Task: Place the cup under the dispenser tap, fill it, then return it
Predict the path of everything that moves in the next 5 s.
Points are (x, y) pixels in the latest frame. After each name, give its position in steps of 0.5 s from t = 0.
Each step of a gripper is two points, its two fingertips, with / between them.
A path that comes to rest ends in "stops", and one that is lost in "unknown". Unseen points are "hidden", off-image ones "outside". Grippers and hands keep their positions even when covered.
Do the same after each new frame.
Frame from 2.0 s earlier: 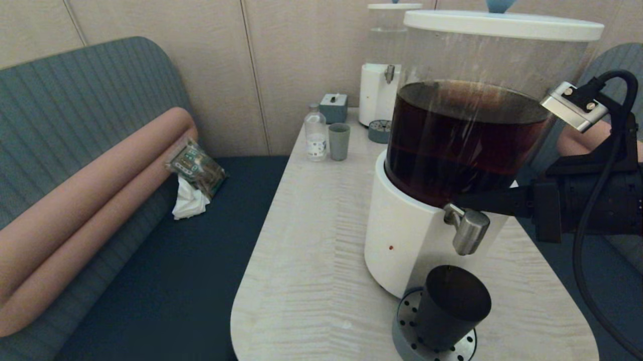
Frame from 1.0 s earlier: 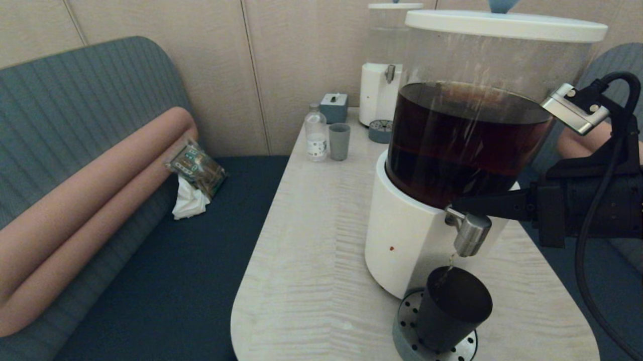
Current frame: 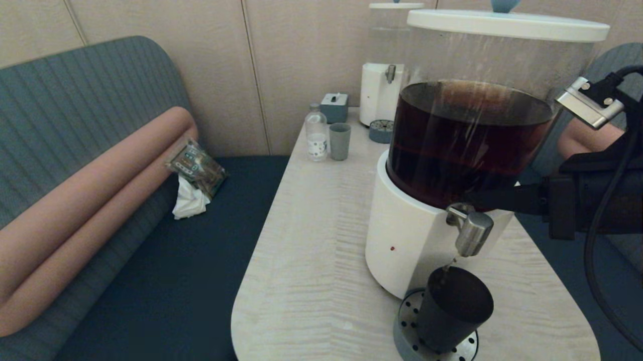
robot's right gripper: (473, 197)/(474, 197) (505, 195)/(506, 194) (573, 214)/(574, 214) (621, 230)/(622, 230) outside outside outside outside outside outside outside

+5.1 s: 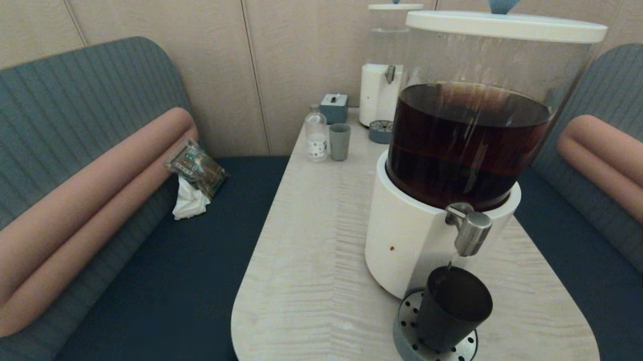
robot's left gripper: outside outside outside outside outside (157, 76)/(158, 76) (315, 187)/(315, 188) (362, 187)/(363, 188) (425, 211)/(426, 212) (444, 230)/(444, 231) (453, 222)/(453, 224)

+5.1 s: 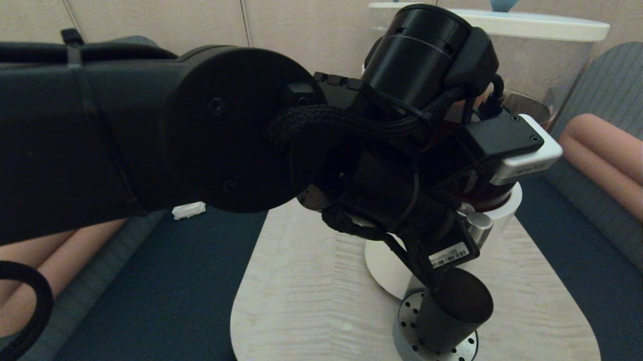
metal dispenser tap: (471, 230) (476, 230) (484, 232) (494, 234) stops
robot's left gripper: (455, 220)/(456, 222) (464, 210)/(465, 212) (489, 193)/(490, 195) (479, 211)/(480, 212) (436, 233)/(436, 235) (359, 253)/(360, 254) (298, 232)/(298, 233) (278, 266)/(279, 267) (277, 290)/(292, 310) (301, 279)/(323, 330) (354, 273)/(377, 343)

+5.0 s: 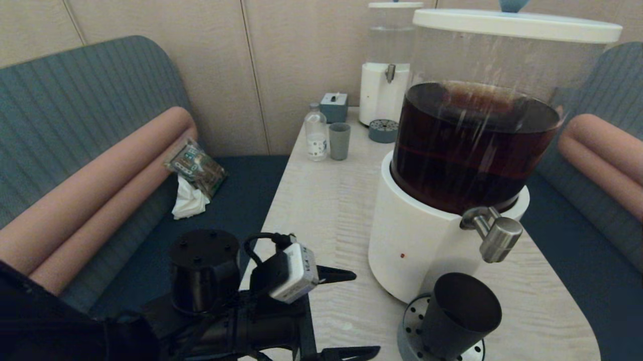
black cup: (461, 315) (461, 315) (461, 315) (461, 315) (461, 315) (461, 315) (461, 315) (461, 314) (457, 312) (438, 316) (383, 296)
round perforated drip tray: (441, 334) (441, 334) (441, 334) (441, 334) (441, 334) (441, 334) (441, 334) (441, 334) (441, 334) (437, 335) (424, 338)
robot's left gripper: (354, 273)/(377, 343) (391, 277)/(416, 349) (405, 277)/(432, 349) (416, 278)/(444, 349) (420, 278)/(449, 347) (436, 281)/(467, 352) (445, 278)/(478, 347) (446, 278)/(478, 343) (451, 290)/(470, 329) (430, 300)/(451, 339) (384, 282)/(409, 316)

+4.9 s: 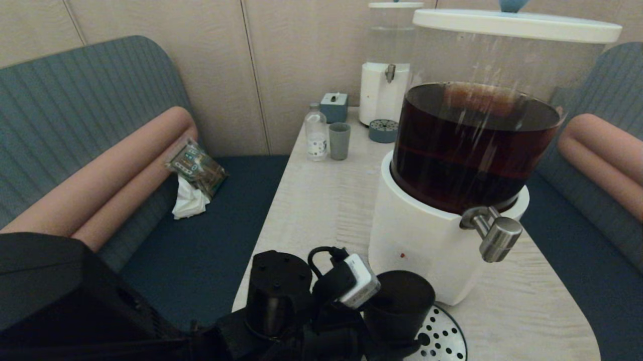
black cup: (399, 314) (342, 247) (300, 200) (297, 198) (296, 201) (297, 208) (299, 209) stops
robot's left gripper: (393, 298)/(417, 334) (342, 233)/(368, 253) (301, 192)/(325, 203) (297, 186)/(318, 192) (294, 197)/(313, 203) (295, 205)/(314, 210) (298, 206)/(316, 212) (295, 205)/(322, 214) (290, 207)/(321, 217) (269, 218)/(305, 233) (236, 201)/(280, 220)

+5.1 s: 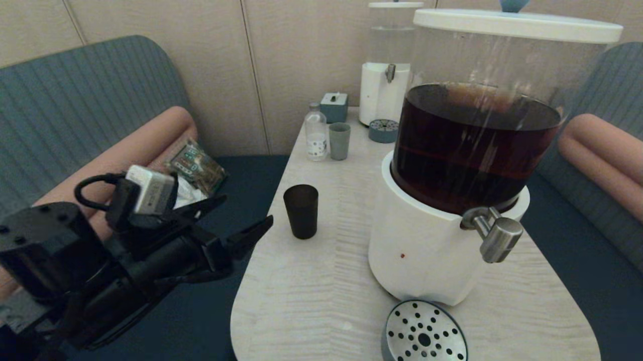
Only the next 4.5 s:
robot's left gripper: (223, 195)/(269, 214) (148, 175)/(186, 187) (36, 141)/(37, 141) outside outside outside outside outside stops

